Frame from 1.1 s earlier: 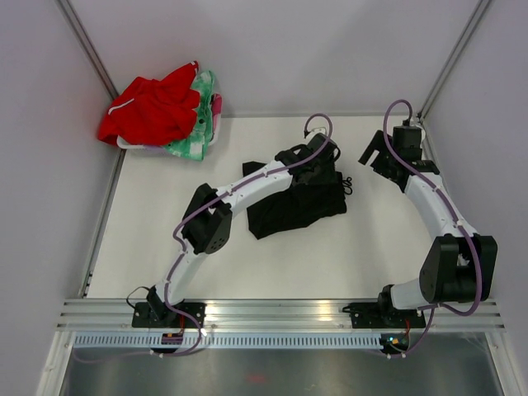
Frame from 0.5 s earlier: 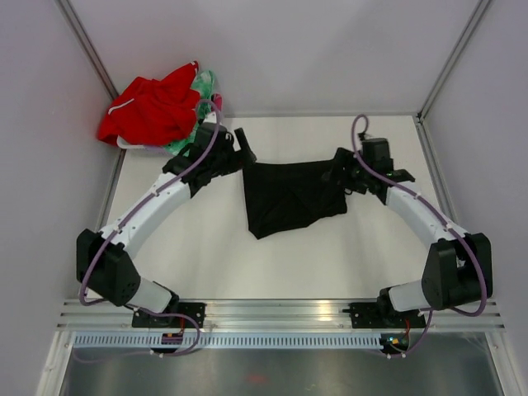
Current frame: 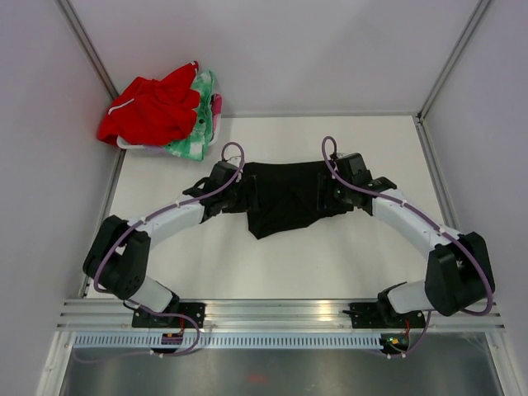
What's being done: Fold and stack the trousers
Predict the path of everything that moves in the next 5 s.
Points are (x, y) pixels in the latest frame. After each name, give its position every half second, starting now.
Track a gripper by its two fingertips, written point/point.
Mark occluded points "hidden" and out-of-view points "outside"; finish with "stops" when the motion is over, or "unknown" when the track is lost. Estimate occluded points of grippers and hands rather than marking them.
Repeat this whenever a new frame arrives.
black folded trousers: (292, 195) (292, 195) (292, 195) (302, 198) (303, 198) (303, 198) (304, 197) (316, 173) (351, 139) (360, 139) (360, 139)
robot's left gripper: (243, 206)/(264, 205) (245, 209)/(266, 207) (244, 209)/(264, 207) (247, 198)/(268, 196) (250, 204)/(271, 199) (255, 202)/(272, 195) (265, 200)/(265, 199) (249, 176)/(271, 170) (231, 185)/(254, 181) (222, 208)/(246, 204) (215, 208)/(240, 204)
robot's right gripper: (313, 206)/(331, 207) (310, 211)/(321, 212) (319, 206)/(319, 206) (357, 210)/(357, 210) (342, 175)/(366, 177) (335, 184)/(359, 186) (334, 187)/(344, 189) (354, 167)/(354, 167) (389, 137)/(390, 137) (393, 136)/(416, 139) (339, 91)/(367, 89)

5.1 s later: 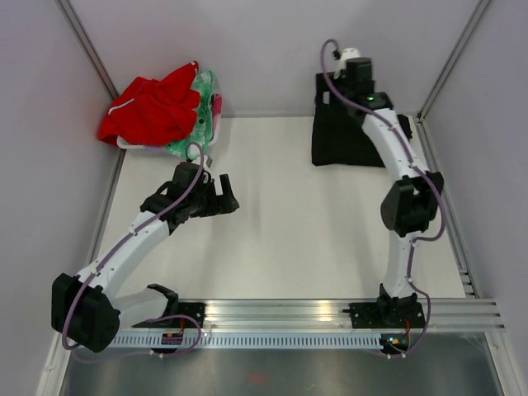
black folded trousers: (360, 139) (360, 139) (360, 139) (369, 139) (369, 140) (369, 140) (369, 140) (372, 140) (377, 139) stops
robot's left gripper: (212, 208)/(237, 205) (185, 225)/(211, 219) (181, 231)/(208, 223) (180, 230)/(207, 221) (182, 228)/(209, 218) (190, 222)/(216, 213) (189, 222)/(215, 213) (190, 219)/(217, 211) (191, 217)/(217, 208) (184, 178)/(209, 168) (182, 188)/(207, 183)
robot's right gripper: (318, 100)/(344, 97) (307, 150)/(329, 147) (316, 152)/(334, 148) (329, 153)/(349, 151) (328, 147)/(352, 144) (311, 122)/(334, 119) (319, 141)/(342, 138) (337, 139)/(360, 138) (329, 141)/(351, 140) (323, 93)/(351, 89) (337, 166)/(363, 165)

